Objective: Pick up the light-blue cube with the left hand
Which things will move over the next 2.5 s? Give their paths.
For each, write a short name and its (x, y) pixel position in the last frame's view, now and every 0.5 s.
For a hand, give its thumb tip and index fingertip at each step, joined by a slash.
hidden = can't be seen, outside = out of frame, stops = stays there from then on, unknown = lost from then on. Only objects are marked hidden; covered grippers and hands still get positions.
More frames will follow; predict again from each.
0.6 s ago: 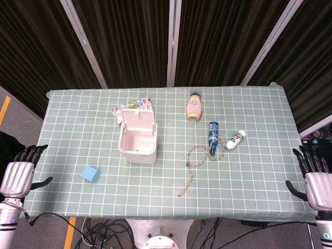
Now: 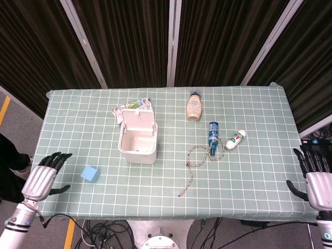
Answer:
light-blue cube: (90, 174) (90, 174) (91, 175) (88, 172) (86, 159) (92, 146)
left robot hand: (70, 186)/(72, 154) (87, 191)/(94, 162) (90, 187)/(98, 162) (89, 180)/(93, 164) (89, 167)/(90, 151) (94, 155)/(96, 137)

